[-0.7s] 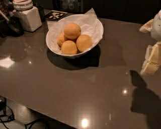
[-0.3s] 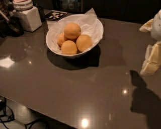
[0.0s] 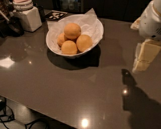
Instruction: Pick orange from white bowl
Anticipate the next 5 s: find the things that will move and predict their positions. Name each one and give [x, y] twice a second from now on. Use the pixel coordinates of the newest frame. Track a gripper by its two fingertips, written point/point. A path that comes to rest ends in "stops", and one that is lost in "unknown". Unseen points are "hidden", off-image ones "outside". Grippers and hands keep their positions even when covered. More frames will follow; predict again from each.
robot gripper: [135, 72]/[132, 27] [128, 68]/[122, 25] [118, 60]/[113, 19] [107, 51]/[102, 13] [96, 43]/[93, 8] [87, 37]/[87, 5] [82, 35]/[82, 5] [76, 34]/[77, 5] [73, 33]/[74, 7] [73, 32]/[73, 9] [73, 33]/[74, 12]

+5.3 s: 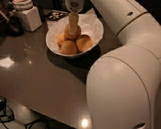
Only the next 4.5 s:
orange: [72, 31] [72, 31] [72, 31] [72, 30] [72, 30] [74, 28] [73, 28] [74, 29] [75, 33] [77, 43]
robot gripper: [73, 34]/[73, 13] [72, 38]/[73, 19] [72, 41]/[73, 25] [71, 39]/[72, 26] [71, 39]/[72, 26] [74, 37]/[75, 22] [73, 38]/[74, 22] [73, 40]/[74, 23] [73, 44]/[75, 26] [74, 56]/[76, 36]

